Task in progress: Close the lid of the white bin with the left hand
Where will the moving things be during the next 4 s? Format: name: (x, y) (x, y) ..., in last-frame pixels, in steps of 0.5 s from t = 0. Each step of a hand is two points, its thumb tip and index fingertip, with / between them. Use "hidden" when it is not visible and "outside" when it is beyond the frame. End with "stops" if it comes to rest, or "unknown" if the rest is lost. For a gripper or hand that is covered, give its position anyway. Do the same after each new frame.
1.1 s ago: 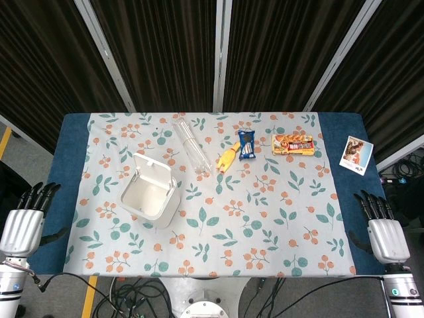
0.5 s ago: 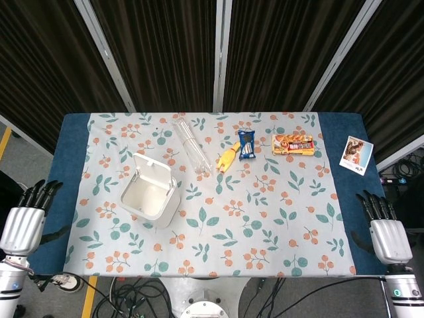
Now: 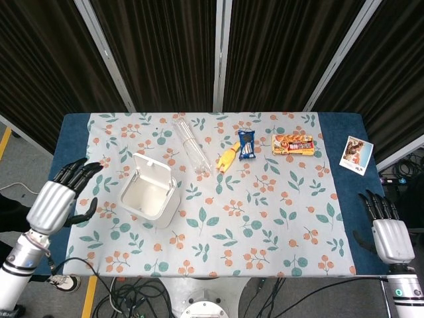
white bin lid: (153, 170) (153, 170) (152, 172) (149, 177) (147, 185) (146, 190) stops
left robot hand: (95, 198)/(103, 166) (137, 185)/(157, 162) (143, 182)/(164, 162) (141, 189)/(162, 169) (133, 201)/(154, 181) (132, 208)/(152, 188) (133, 210)/(153, 190) (116, 204)/(134, 182) (90, 194)/(107, 170)

